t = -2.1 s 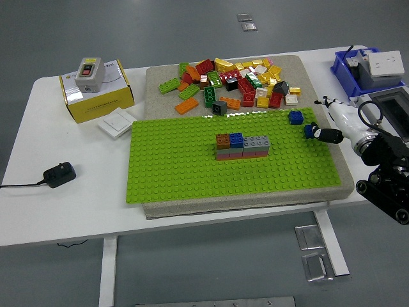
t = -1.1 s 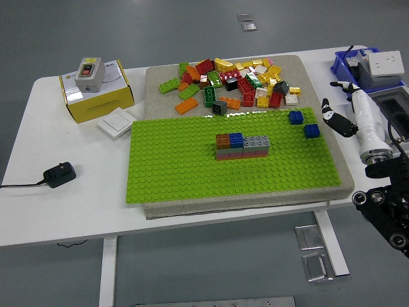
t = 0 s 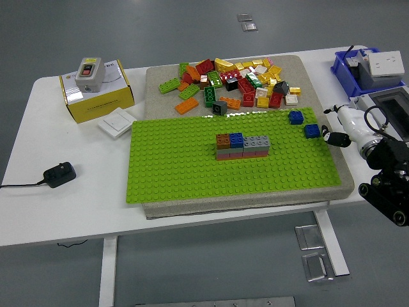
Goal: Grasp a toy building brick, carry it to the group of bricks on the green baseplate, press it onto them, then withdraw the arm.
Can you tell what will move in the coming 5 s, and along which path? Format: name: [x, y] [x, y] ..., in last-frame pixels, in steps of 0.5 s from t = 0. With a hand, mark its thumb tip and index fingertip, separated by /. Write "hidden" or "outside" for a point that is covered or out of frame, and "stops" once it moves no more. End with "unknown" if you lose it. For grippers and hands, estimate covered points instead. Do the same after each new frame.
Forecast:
blue square toy brick: [312, 131] [312, 131] [312, 131] [312, 129] [314, 124] [301, 119] [260, 126] [254, 135] [252, 139] stops
white and black robot hand: [323, 127]/[324, 112] [312, 138]/[311, 122] [311, 138]/[311, 123] [309, 137]/[310, 122] [311, 132]/[312, 116] [299, 127]/[298, 111] [259, 134]/[255, 118] [253, 142]/[250, 126] [250, 146]/[249, 130] stops

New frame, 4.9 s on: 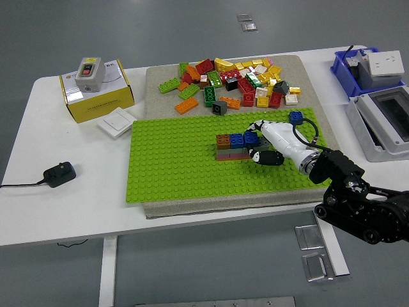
white and black robot hand: [249, 146]/[247, 130] [249, 146]/[247, 130] [249, 146]/[248, 130] [251, 145]/[245, 122] [253, 143]/[246, 119] [255, 138]/[249, 116] [258, 137]/[253, 125] [256, 141]/[253, 132] [254, 146]/[251, 135] [252, 148]/[249, 136] [254, 135]/[251, 124]

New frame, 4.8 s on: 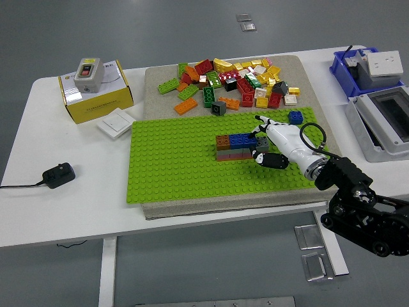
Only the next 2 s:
white and black robot hand: [252, 148]/[249, 137] [257, 114]/[255, 105] [297, 92]/[300, 77] [331, 83]/[337, 65] [370, 80]/[378, 63]

